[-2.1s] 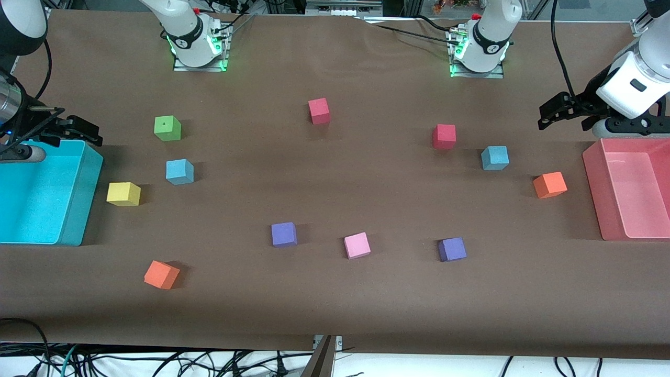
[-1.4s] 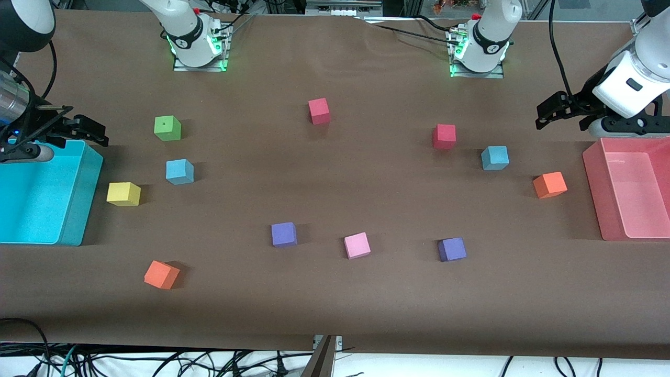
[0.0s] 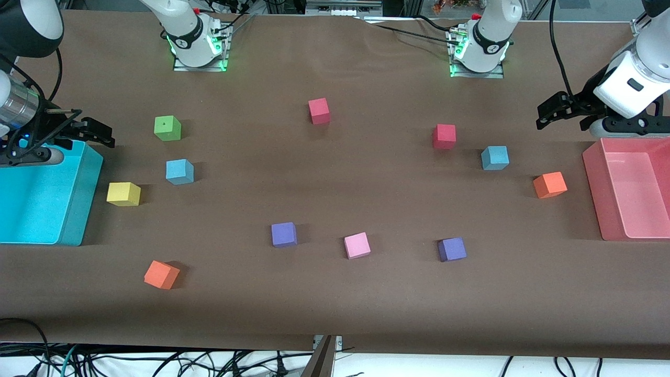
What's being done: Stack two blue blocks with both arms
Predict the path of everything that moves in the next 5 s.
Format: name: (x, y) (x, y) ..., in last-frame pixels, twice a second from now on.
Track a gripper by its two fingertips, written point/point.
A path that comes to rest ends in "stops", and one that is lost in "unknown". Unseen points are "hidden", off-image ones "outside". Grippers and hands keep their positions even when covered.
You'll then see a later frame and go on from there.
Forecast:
light blue block: (180, 172) (180, 172) (180, 172) (180, 172) (180, 172) (180, 172) (186, 174) (196, 178) (265, 188) (310, 196) hidden
robot's right gripper: (74, 146)/(112, 144) (77, 146)/(115, 144) (98, 144)/(133, 142) (138, 157)/(167, 155) (157, 171)/(184, 168) (165, 175)/(191, 171) (171, 177)/(188, 174) (183, 180)/(200, 174) (253, 184)/(271, 181) (320, 186)/(336, 187) (329, 186)/(347, 188)

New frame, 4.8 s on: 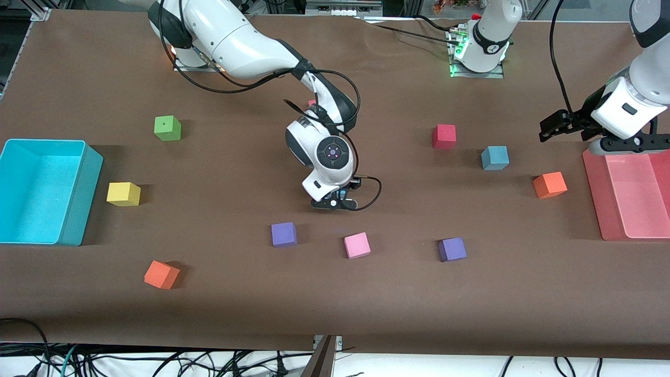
light blue block: (495, 158) (495, 158) (495, 158) (495, 158) (495, 158) (495, 159) (496, 164) (455, 168) (374, 173) (338, 182) hidden
robot's left gripper: (542, 137)/(581, 136) (528, 142)/(564, 140) (508, 150)/(539, 148) (497, 153)/(525, 150) (486, 155)/(512, 154) (485, 156)/(507, 155) (493, 159)/(510, 159) (453, 159)/(472, 161) (358, 167)/(376, 166) (333, 177)/(350, 174) (331, 177)/(348, 174)
robot's right gripper: (329, 187)/(345, 188) (325, 186)/(352, 189) (310, 184)/(340, 181) (296, 177)/(322, 164) (300, 179)/(320, 160) (307, 184)/(321, 161) (311, 185)/(323, 161) (315, 185)/(326, 160) (316, 184)/(326, 159) stops

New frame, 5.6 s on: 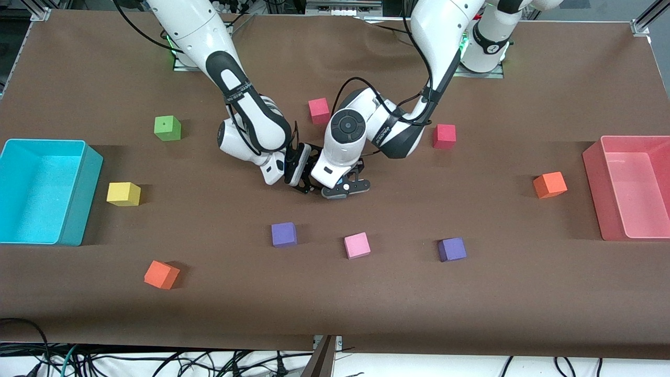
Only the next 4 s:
robot's left gripper: (325, 178)/(346, 174) (330, 186)/(359, 181) (411, 188)/(443, 181) (493, 155)/(529, 154) (534, 133)/(573, 134) stops
robot's right gripper: (321, 187)/(330, 162) (321, 189)/(331, 164) (308, 175)/(318, 150) (302, 154)/(312, 129) (270, 132)/(283, 108) (187, 147)/(212, 129) (98, 146)/(136, 141) (64, 142)/(103, 147) unknown

